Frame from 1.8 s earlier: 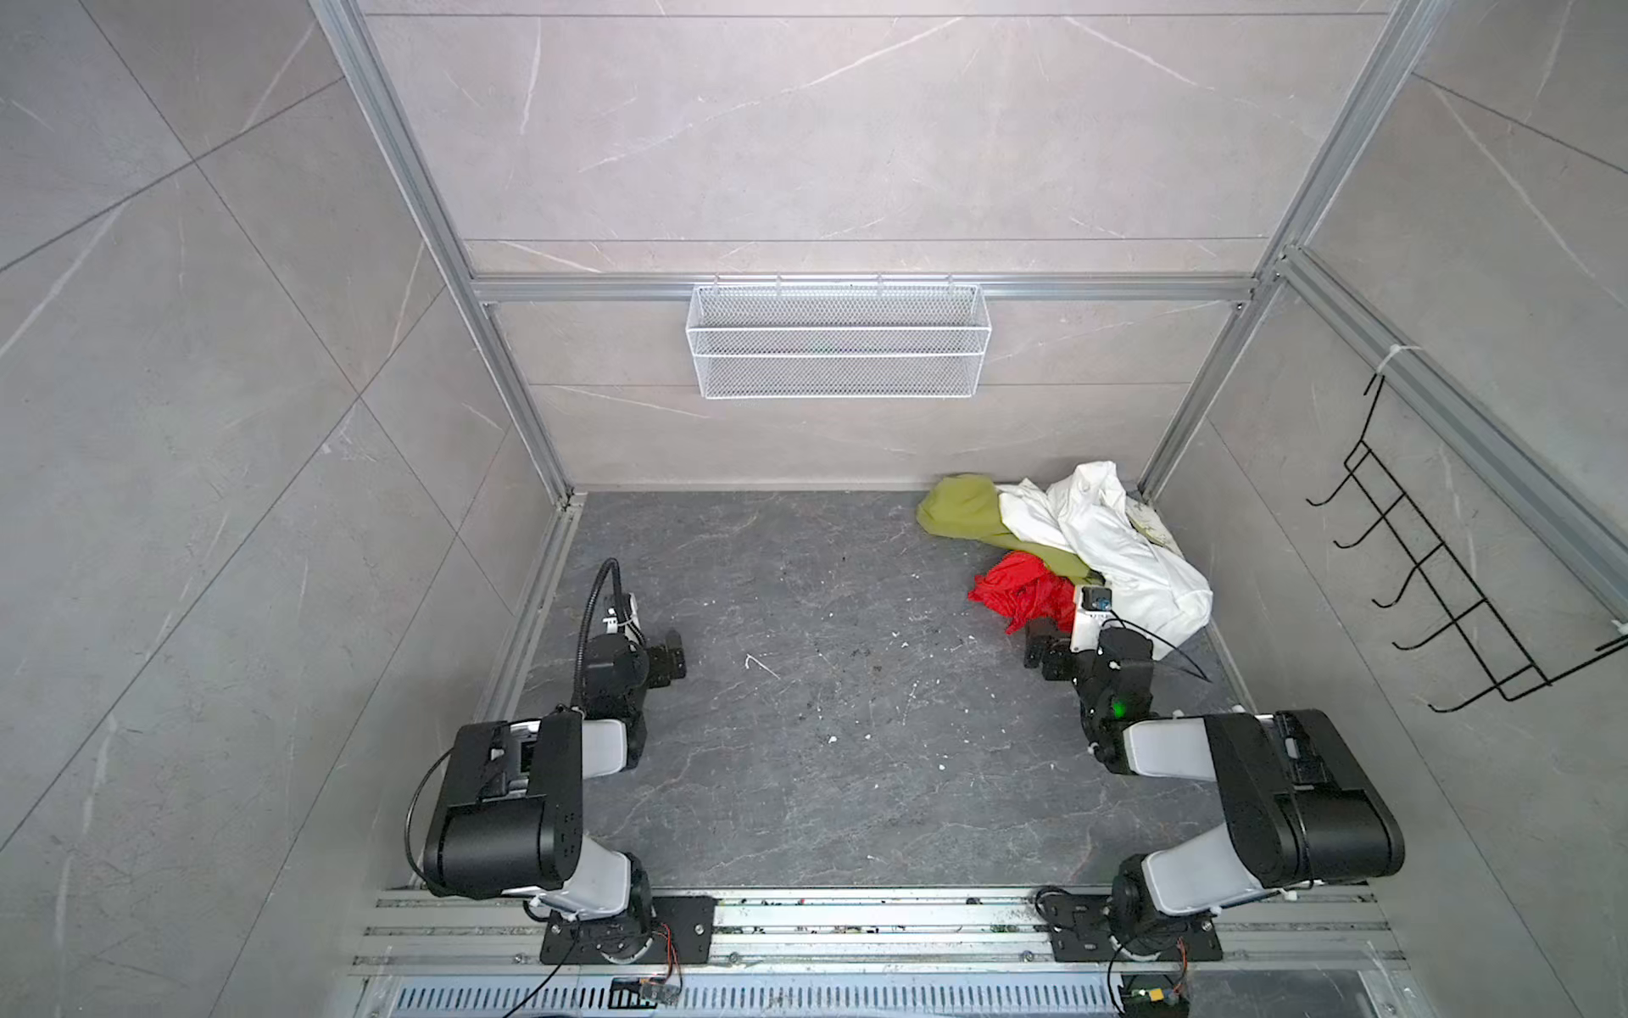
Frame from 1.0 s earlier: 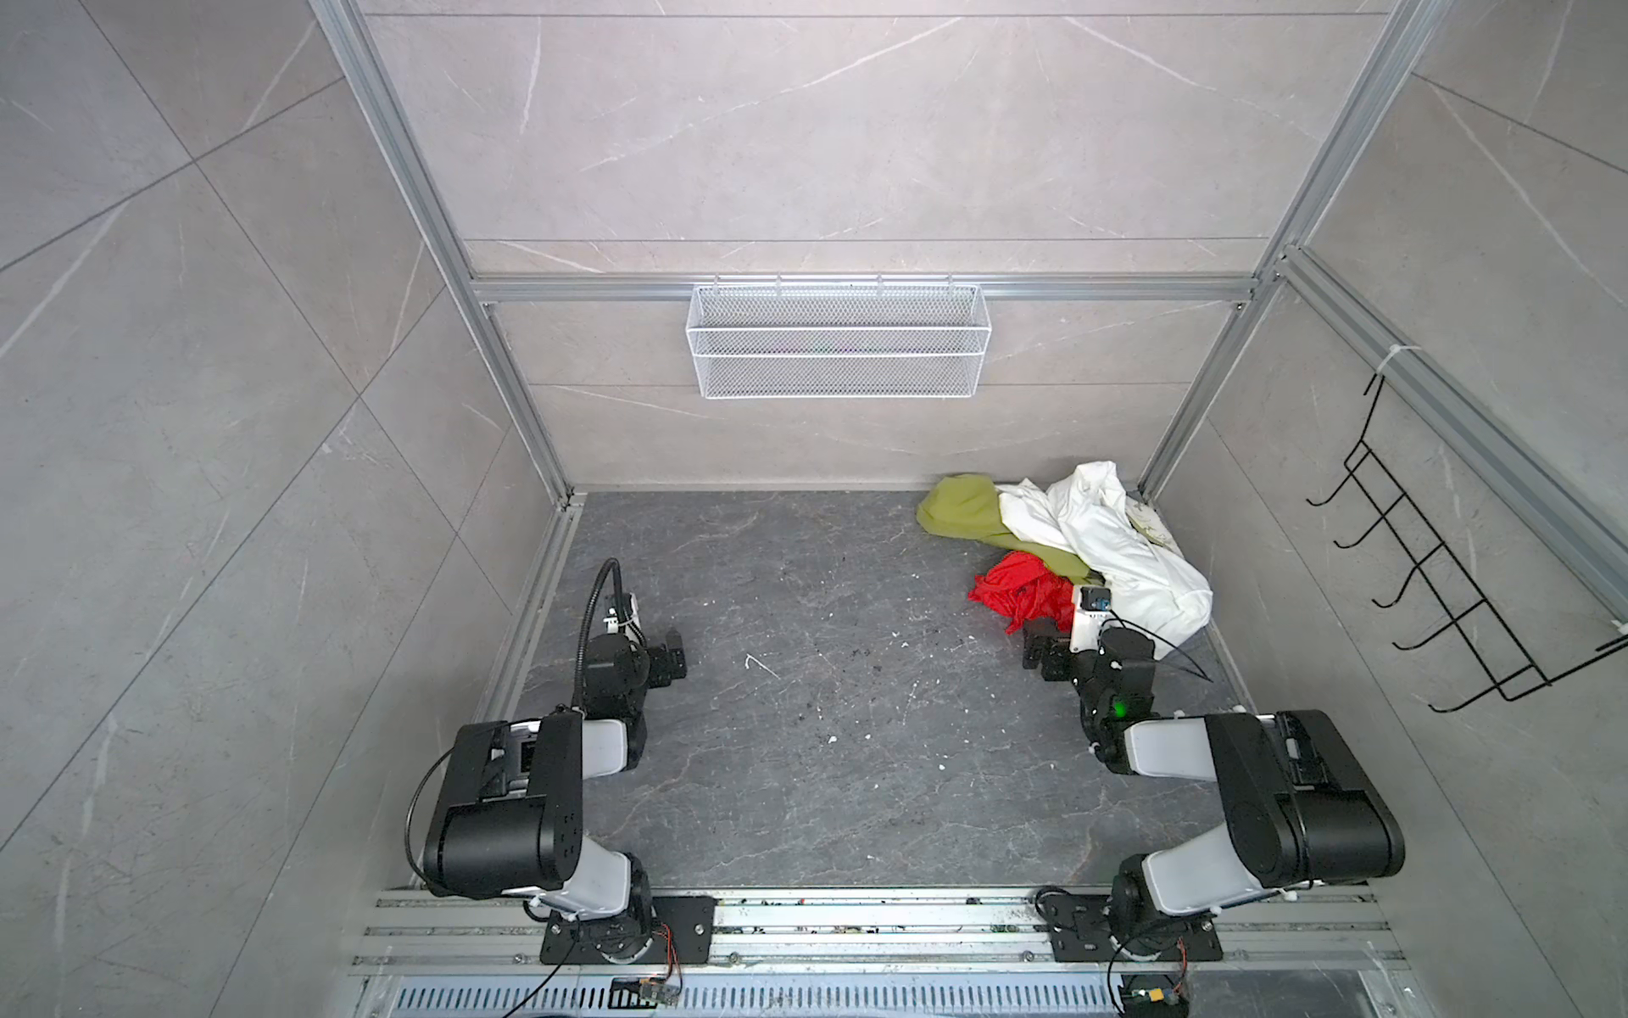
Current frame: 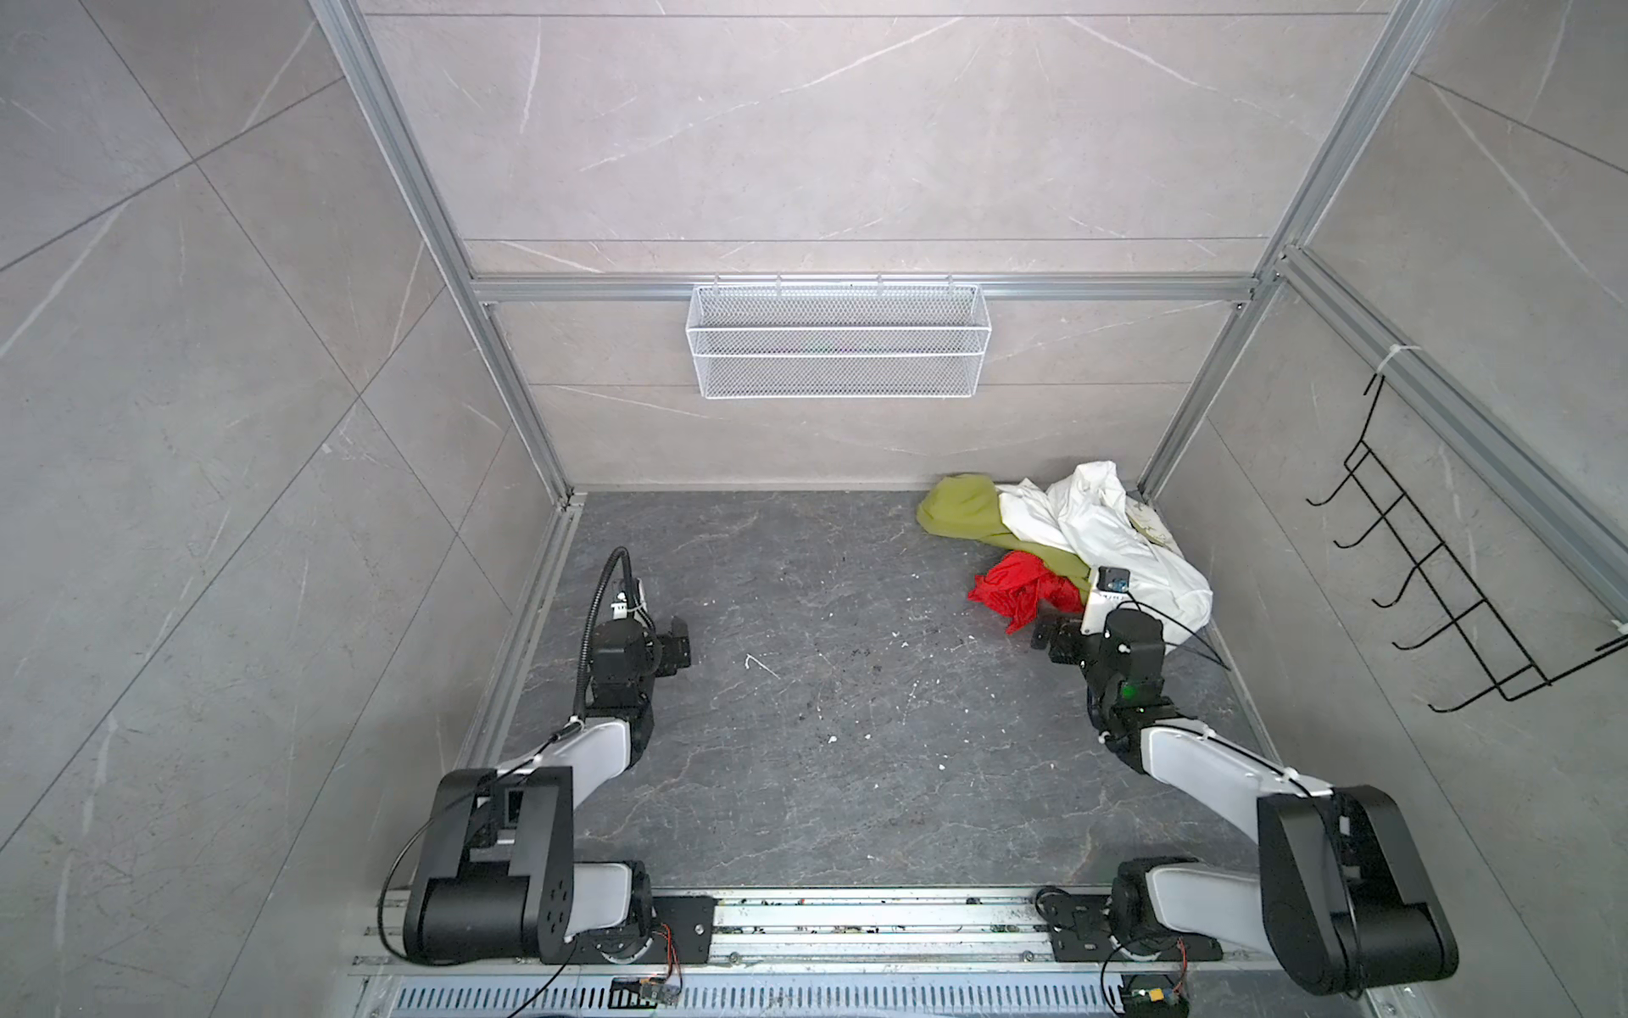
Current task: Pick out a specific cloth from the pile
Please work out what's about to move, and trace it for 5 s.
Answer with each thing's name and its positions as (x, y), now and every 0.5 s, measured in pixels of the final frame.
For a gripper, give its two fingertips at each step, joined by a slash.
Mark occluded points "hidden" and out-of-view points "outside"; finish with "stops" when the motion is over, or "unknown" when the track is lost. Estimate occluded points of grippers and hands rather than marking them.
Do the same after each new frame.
robot's left gripper: (607, 626)/(668, 618) (661, 592)/(717, 586) (806, 575)/(850, 590) (862, 573)/(904, 593) (866, 575)/(911, 595) (871, 574)/(914, 592) (873, 576)/(915, 591) stops
robot's right gripper: (1039, 602)/(1102, 609) (1040, 574)/(1097, 607) (1013, 559)/(1062, 597) (1008, 563)/(1059, 597) (1001, 561)/(1049, 593) (1002, 563)/(1046, 592) (1004, 563)/(1043, 588) (1010, 566)/(1036, 583) (1016, 571)/(1033, 583) (1024, 563)/(1034, 570) (1029, 551)/(1039, 558)

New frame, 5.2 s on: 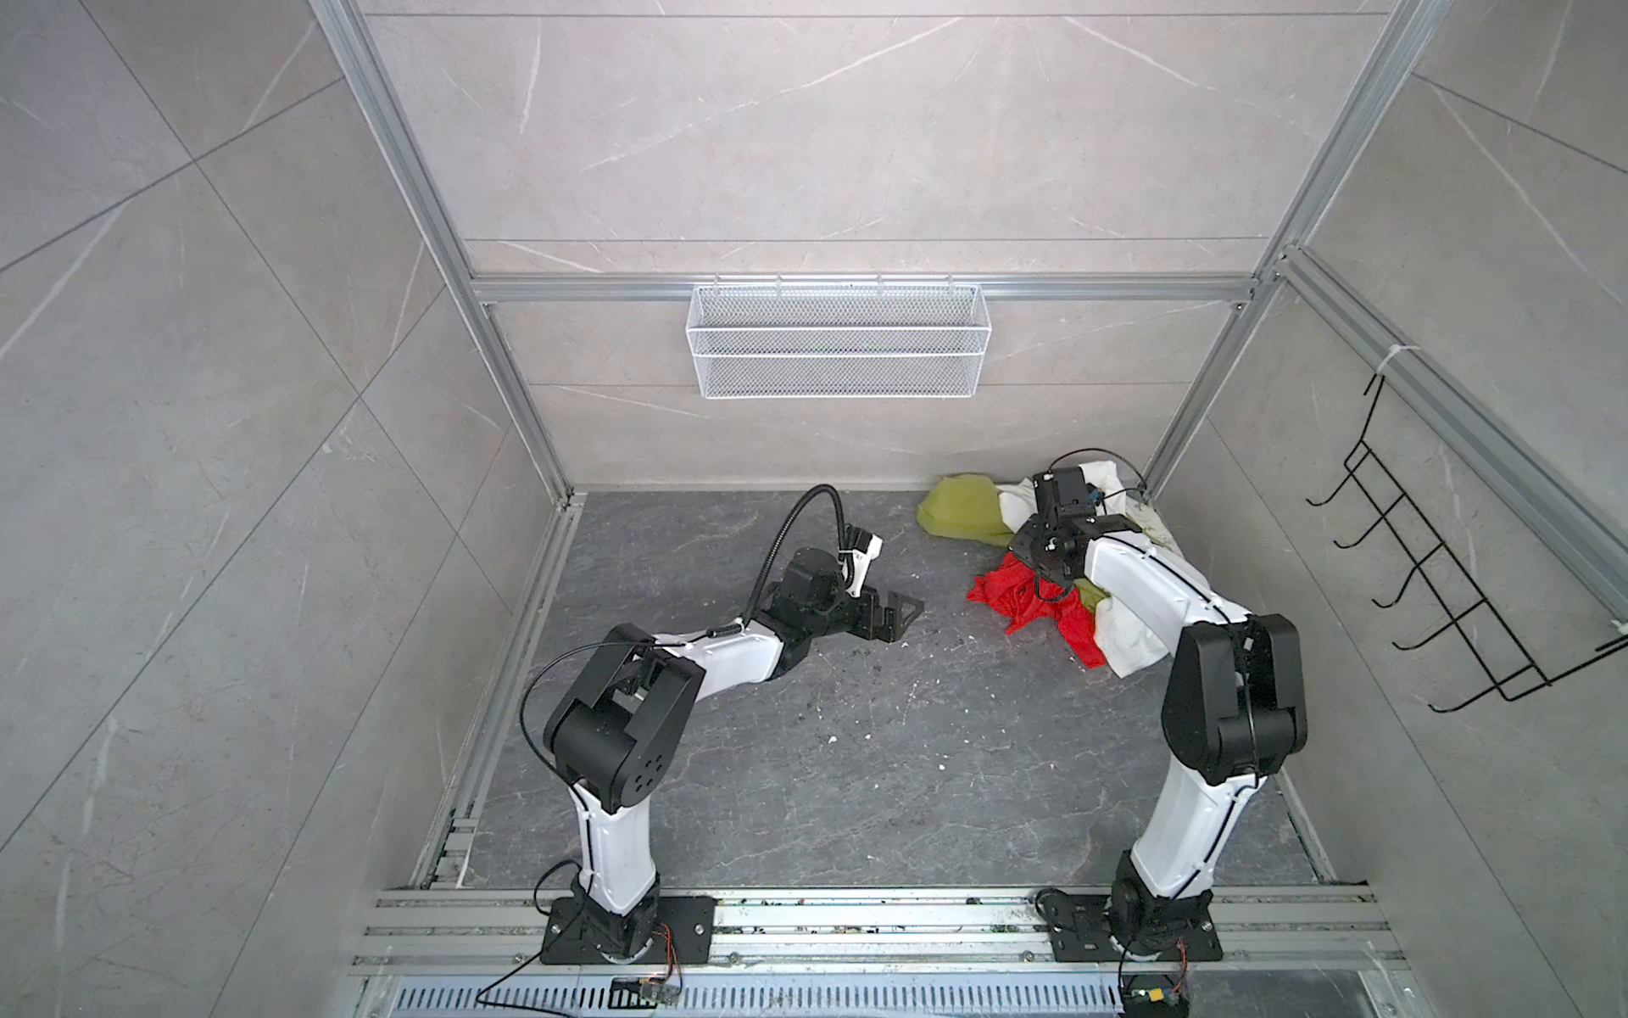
red cloth: (1035, 603) (1035, 606) (1035, 606) (1035, 606) (1033, 604) (1027, 596) (1023, 592) (1019, 589) (1011, 582) (1006, 576) (997, 570)
robot's right gripper: (1029, 550)/(1042, 560) (1024, 562)/(1057, 585) (1013, 570)/(1046, 593) (1021, 577)/(1029, 584) (1029, 568)/(1033, 571) (1031, 554)/(1035, 557) (1037, 544)/(1041, 547) (1042, 536)/(1046, 539) (1036, 527)/(1041, 529) (1030, 518)/(1035, 521) (1022, 521)/(1027, 523)

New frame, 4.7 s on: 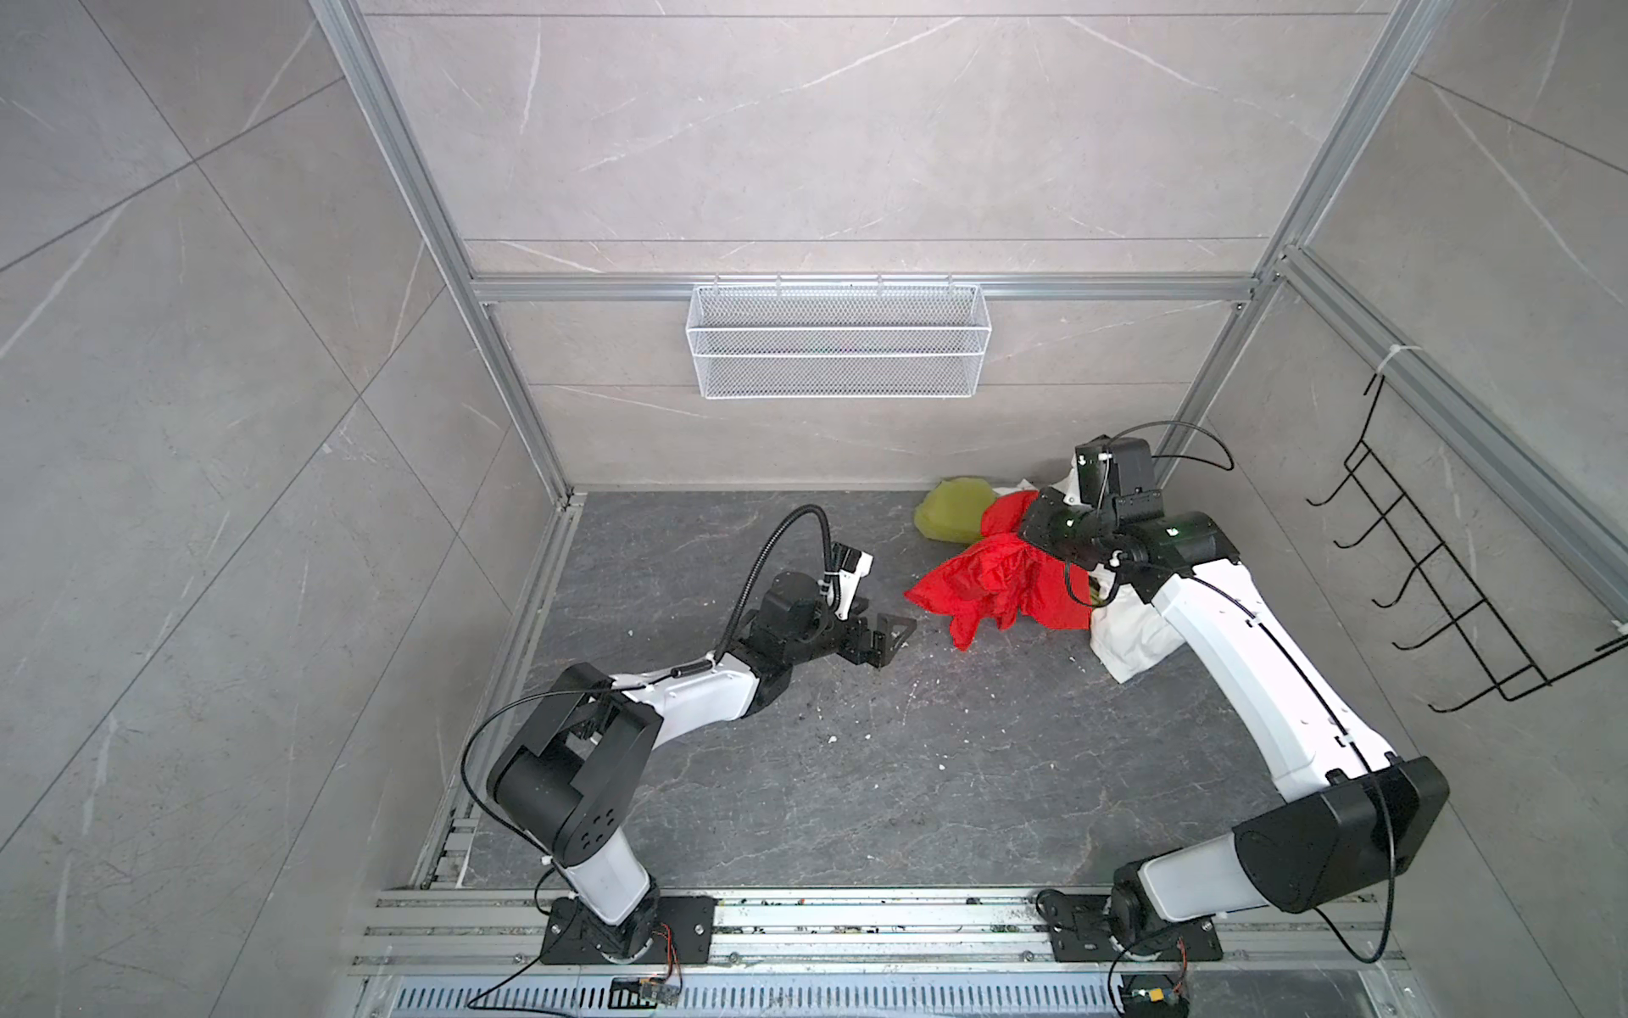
red cloth: (1002, 573) (993, 568) (984, 562) (953, 563) (926, 577) (921, 587) (923, 589) (920, 590) (912, 599) (902, 617) (894, 649)
robot's left gripper: (868, 599)/(911, 621) (863, 592)/(906, 623) (863, 592)/(902, 633) (859, 592)/(896, 644) (856, 553)/(900, 602) (865, 543)/(908, 597) (884, 561)/(907, 595) (895, 579)/(897, 581) (888, 587)/(889, 590) (874, 605)/(876, 607) (872, 646)/(873, 649)
robot's right gripper: (1027, 520)/(1032, 522) (1019, 518)/(1023, 520) (1005, 511)/(1009, 512) (973, 512)/(976, 512) (938, 533)/(941, 533) (930, 542)/(933, 541) (925, 545)/(928, 544) (925, 545)/(928, 544) (919, 552)/(922, 551) (913, 576)/(916, 574) (908, 609)/(911, 607)

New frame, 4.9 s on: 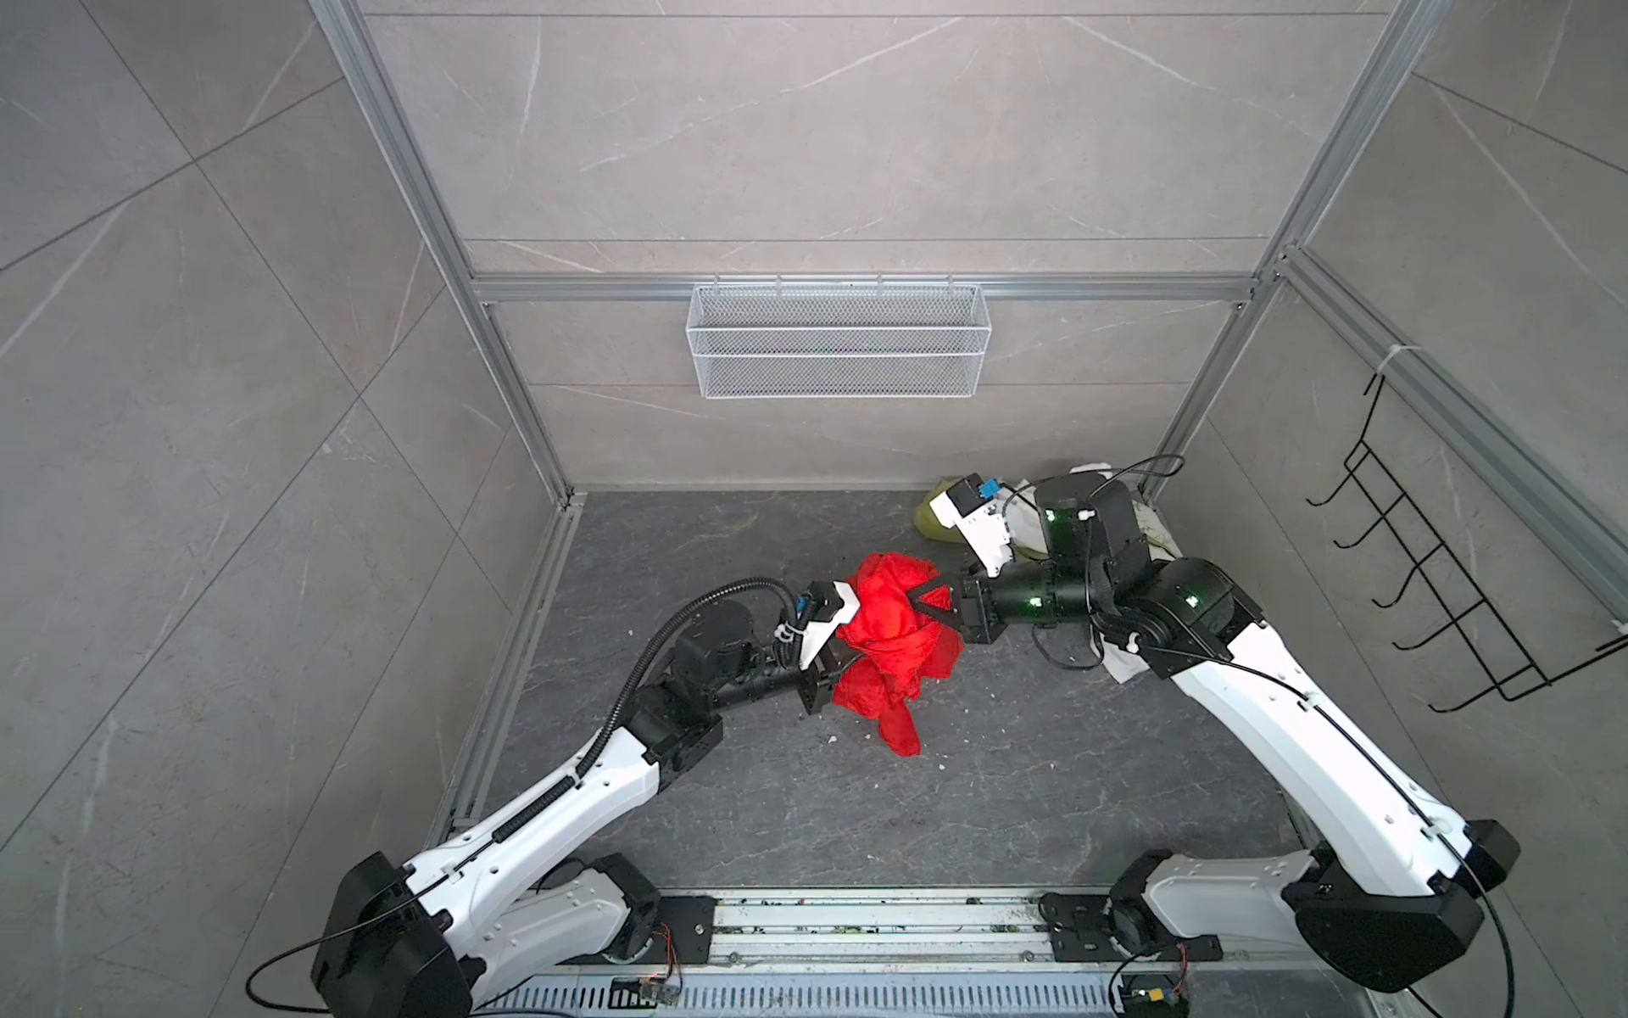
red cloth: (895, 644) (891, 670) (886, 697) (876, 713) (843, 725) (832, 728) (829, 738) (824, 753) stops
robot's left gripper: (872, 636)/(873, 639) (871, 670)/(873, 673) (869, 692)/(870, 696) (861, 705)/(863, 708) (813, 720)/(815, 723) (797, 730)/(799, 732) (795, 732)/(797, 734) (787, 739)/(790, 741) (785, 749)/(787, 750) (788, 763)/(790, 764) (784, 770)/(787, 771)
robot's right gripper: (907, 600)/(911, 597) (909, 634)/(912, 631) (902, 653)/(906, 650) (898, 668)/(902, 665) (875, 684)/(879, 681) (853, 684)/(856, 681) (851, 701)/(854, 699) (852, 727)/(855, 725) (850, 739)/(853, 737) (851, 753)/(855, 751) (853, 764)/(856, 762)

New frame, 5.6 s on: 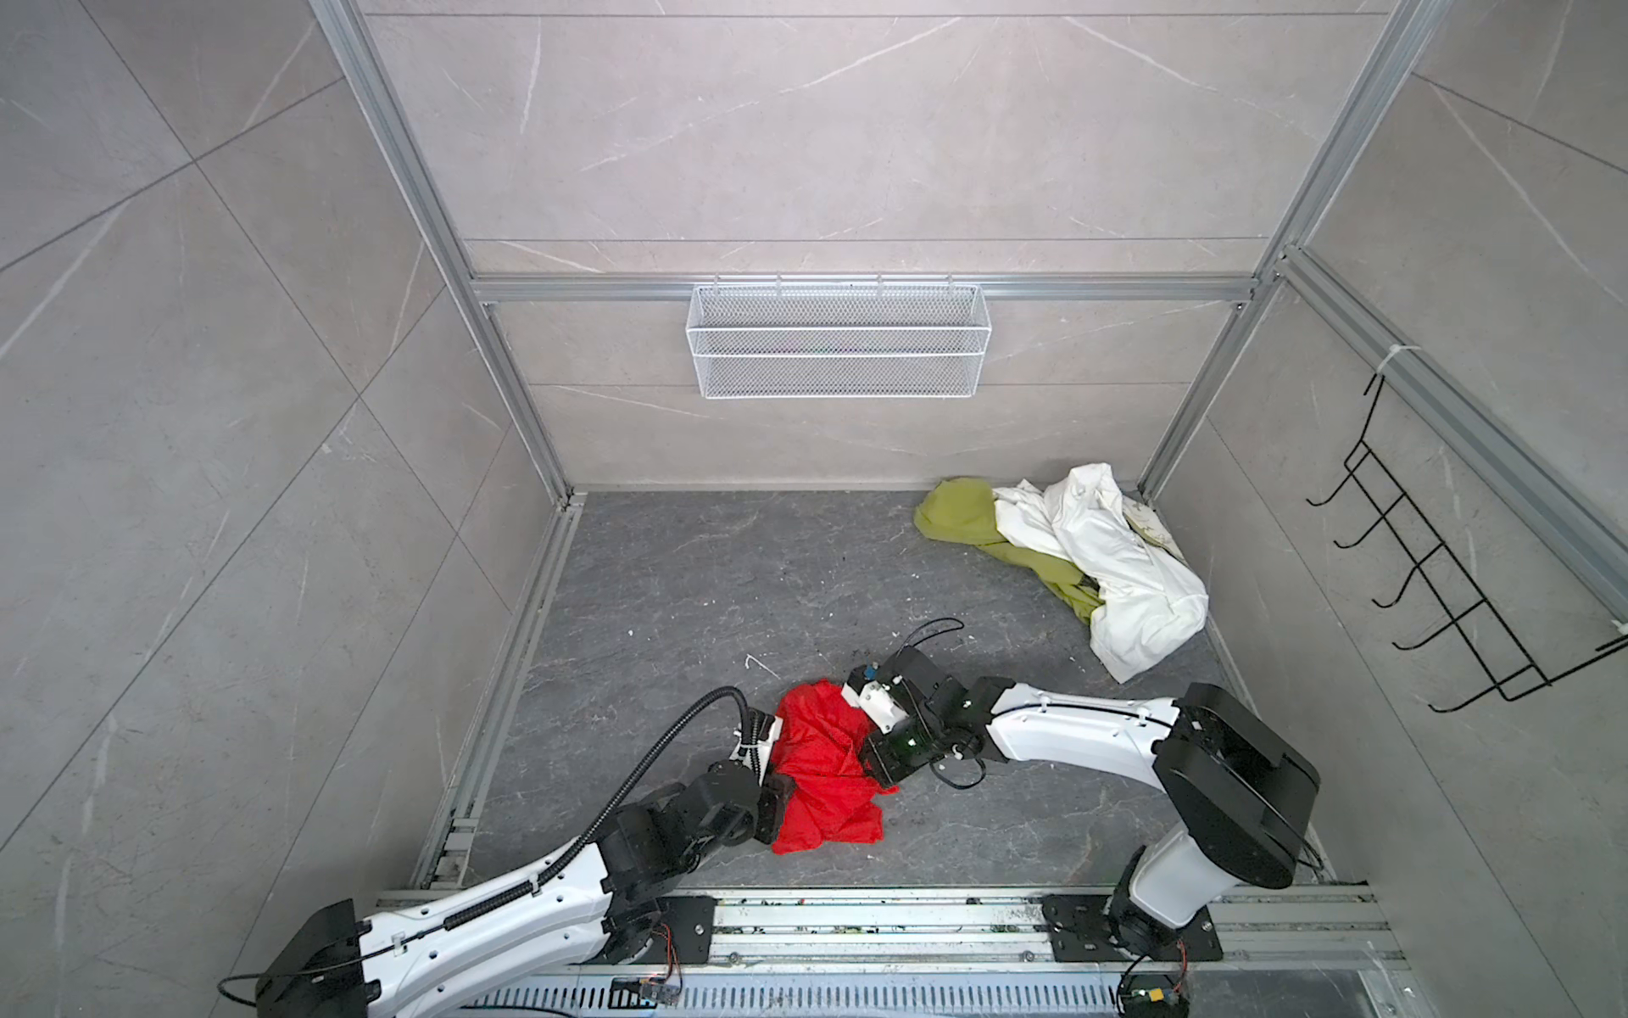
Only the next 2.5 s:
robot's left gripper: (773, 763)/(795, 772) (769, 745)/(801, 759) (756, 735)/(790, 750) (756, 721)/(792, 739) (697, 674)/(768, 687) (608, 664)/(669, 663)
robot's right gripper: (858, 771)/(861, 769) (859, 768)/(863, 766) (862, 764)/(867, 760) (860, 758)/(877, 749) (900, 667)/(957, 643) (1031, 660)/(1098, 655)

